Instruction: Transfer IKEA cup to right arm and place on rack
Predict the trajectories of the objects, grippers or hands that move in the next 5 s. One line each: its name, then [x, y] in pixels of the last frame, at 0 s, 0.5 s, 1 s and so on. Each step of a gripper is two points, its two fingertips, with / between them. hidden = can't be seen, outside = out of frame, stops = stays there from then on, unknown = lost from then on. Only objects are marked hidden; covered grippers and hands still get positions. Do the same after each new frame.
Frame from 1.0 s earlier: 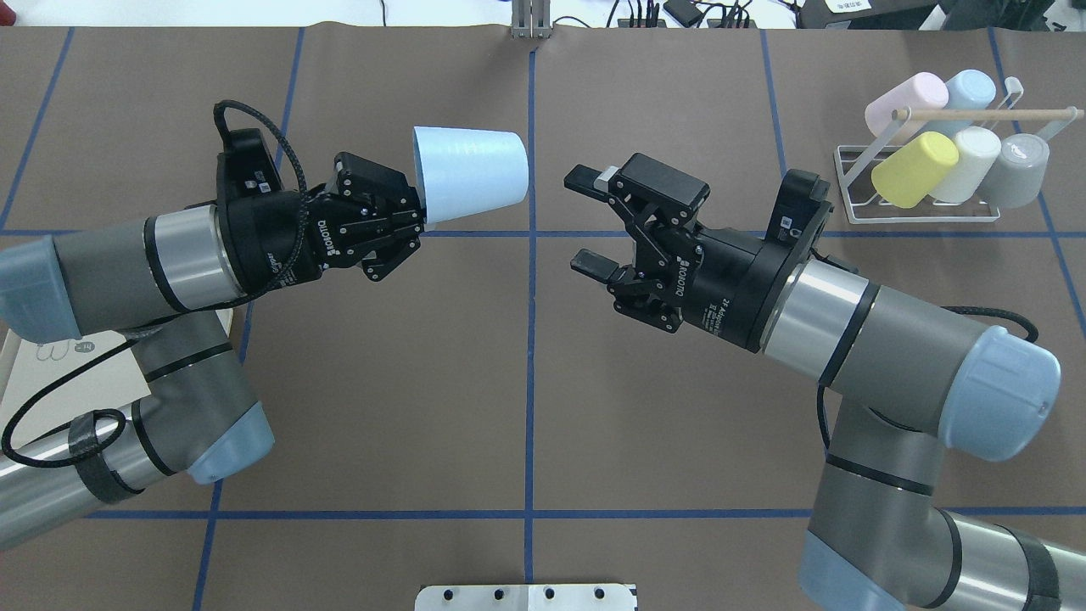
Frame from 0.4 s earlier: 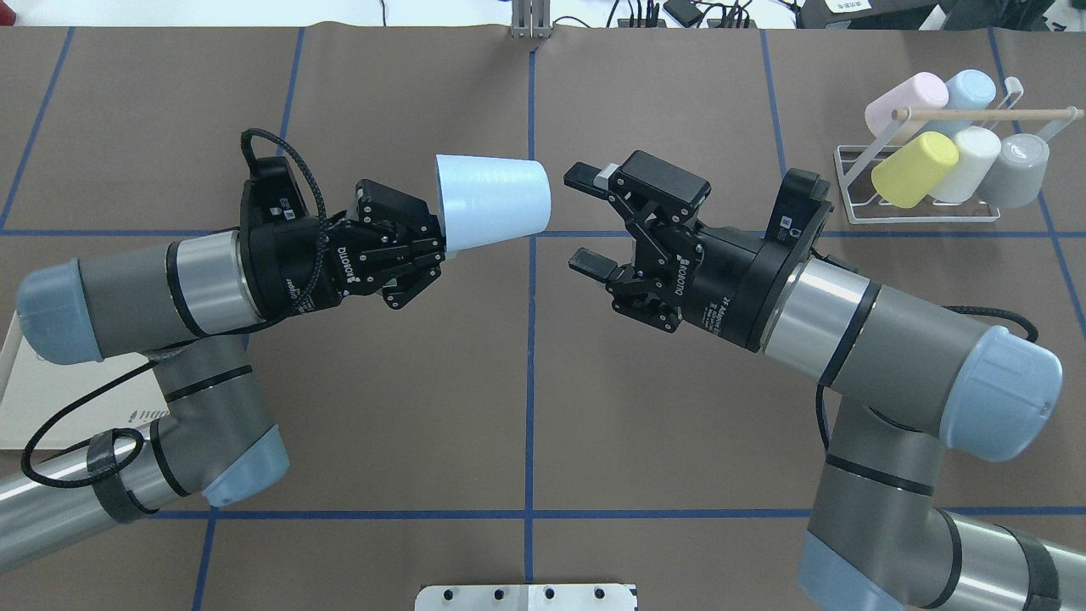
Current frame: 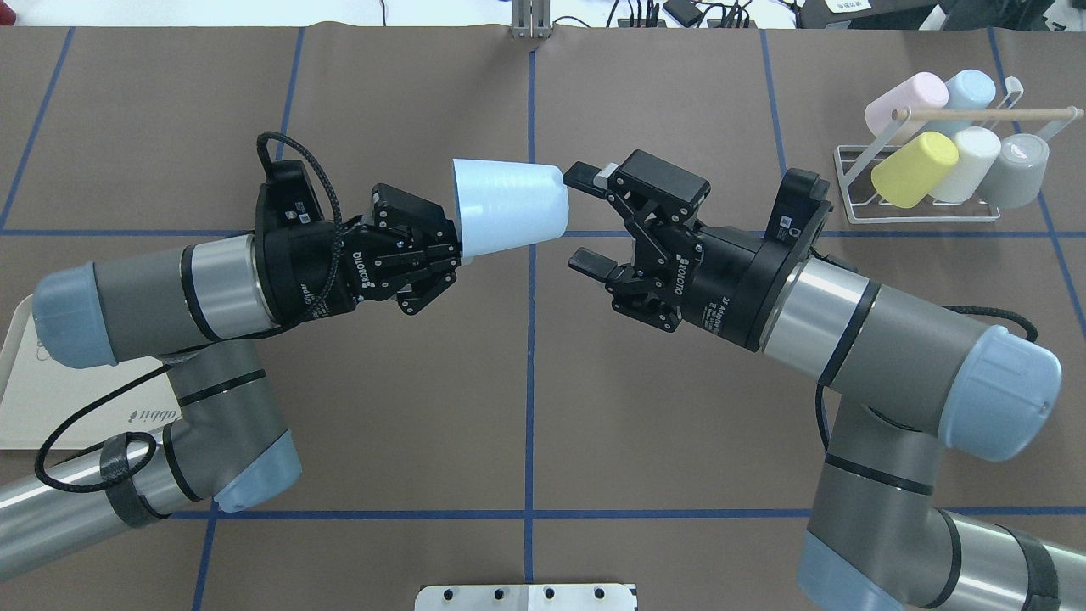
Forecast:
light blue plastic cup: [511, 207] [524, 213] [538, 219] [551, 220] [611, 196] [671, 173] [787, 101] hidden [1069, 14] [1061, 32] [1054, 59]
robot's left gripper: [500, 234]/[499, 232] [523, 247]/[523, 245] [534, 251]/[534, 249] [535, 258]/[535, 243] [512, 274]/[510, 207] [449, 230]/[454, 178] [414, 224]/[423, 180] [399, 225]/[407, 181] stops
robot's right gripper: [570, 176]/[574, 253] [570, 175]/[573, 253] [567, 176]/[569, 242] [566, 178]/[566, 236] [577, 171]/[576, 229] [663, 153]/[674, 193] [792, 63]/[828, 85] outside outside outside [1054, 21]/outside

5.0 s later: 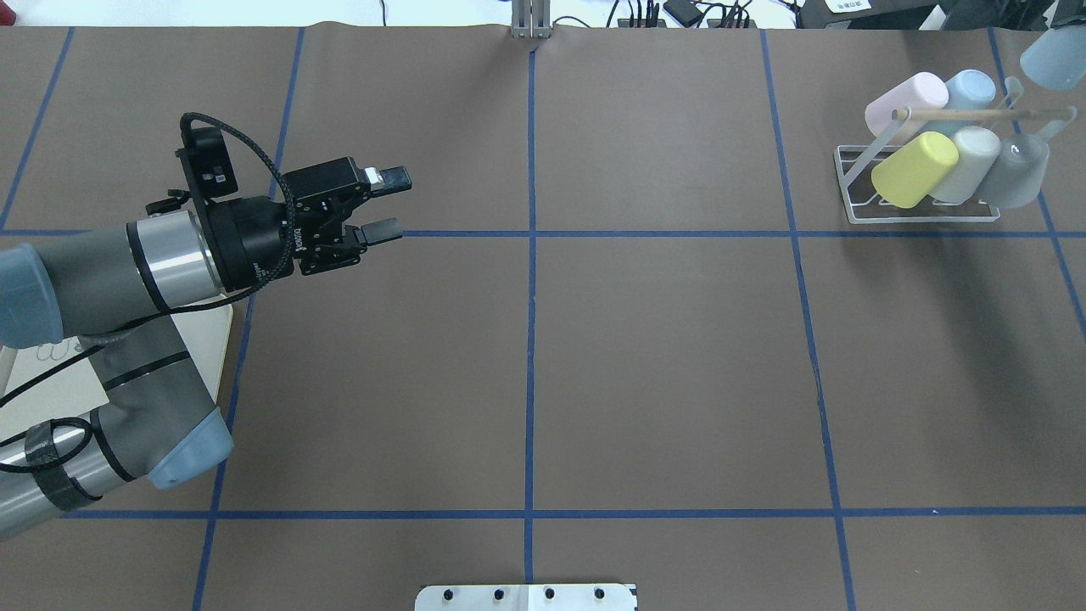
light blue plastic cup: [1055, 58] [1038, 70] [1030, 78] [1026, 85] [1011, 93] stops
robot's left gripper: [400, 224]/[407, 180] [401, 226]/[409, 182] [403, 226]/[412, 182] [404, 226]/[413, 182] [403, 225]/[412, 181] [331, 186]/[366, 170] [76, 129]/[135, 153] outside outside outside outside
robot's right gripper: [1054, 20]/outside [1027, 35]/[1077, 39] [1019, 44]/[1068, 47] [1016, 53]/[1064, 56] [997, 54]/[1066, 57] [1014, 43]/[1084, 40] outside outside outside outside outside

